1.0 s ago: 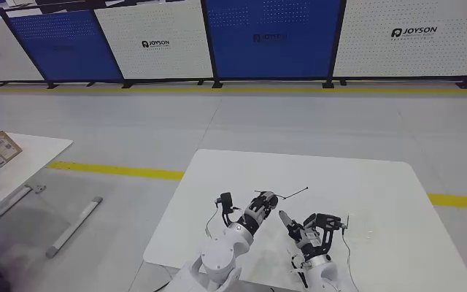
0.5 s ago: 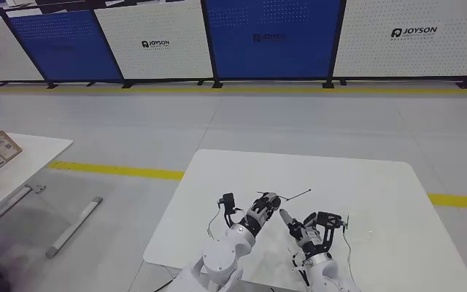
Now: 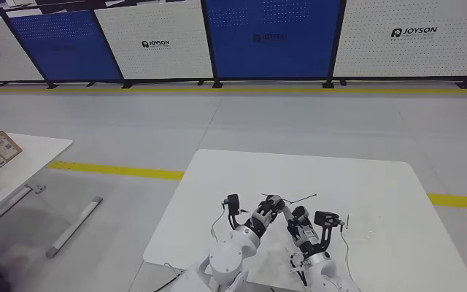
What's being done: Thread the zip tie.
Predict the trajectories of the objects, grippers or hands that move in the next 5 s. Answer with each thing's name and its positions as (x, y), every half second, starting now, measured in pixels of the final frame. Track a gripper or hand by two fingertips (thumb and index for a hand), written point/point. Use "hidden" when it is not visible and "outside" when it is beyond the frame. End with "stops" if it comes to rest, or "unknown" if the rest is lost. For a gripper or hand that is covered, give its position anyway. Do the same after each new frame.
black zip tie: (303, 199) (306, 202) (306, 204) (301, 204) (303, 204) (306, 204) (303, 203) (298, 201) stops

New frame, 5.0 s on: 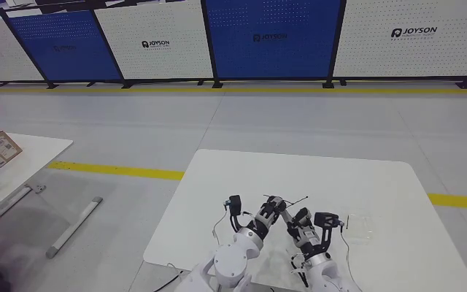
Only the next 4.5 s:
black zip tie: (279, 199) (279, 201) (279, 201) (279, 201) (279, 200) (279, 199) (278, 199) (272, 192) (260, 190) (247, 191)
black zip tie: (296, 203) (297, 204) (295, 206) (293, 207) (290, 207) (285, 206) (282, 208) (280, 202) (269, 200) (255, 199)
robot's left gripper: (280, 196)/(280, 196) (282, 198)/(282, 198) (282, 198)/(282, 198) (281, 198)/(281, 198) (283, 197)/(283, 197) (283, 195)/(284, 195) (283, 195)/(283, 194) (276, 190)/(276, 190) (256, 184)/(256, 183) (250, 188)/(249, 187)
robot's right gripper: (280, 209)/(299, 210) (281, 207)/(302, 208) (284, 205)/(294, 206) (288, 206)/(288, 206) (285, 207)/(286, 207) (283, 208)/(284, 208) (283, 208)/(284, 208) (283, 206)/(291, 207) (320, 209)/(338, 214) (366, 218)/(375, 227)

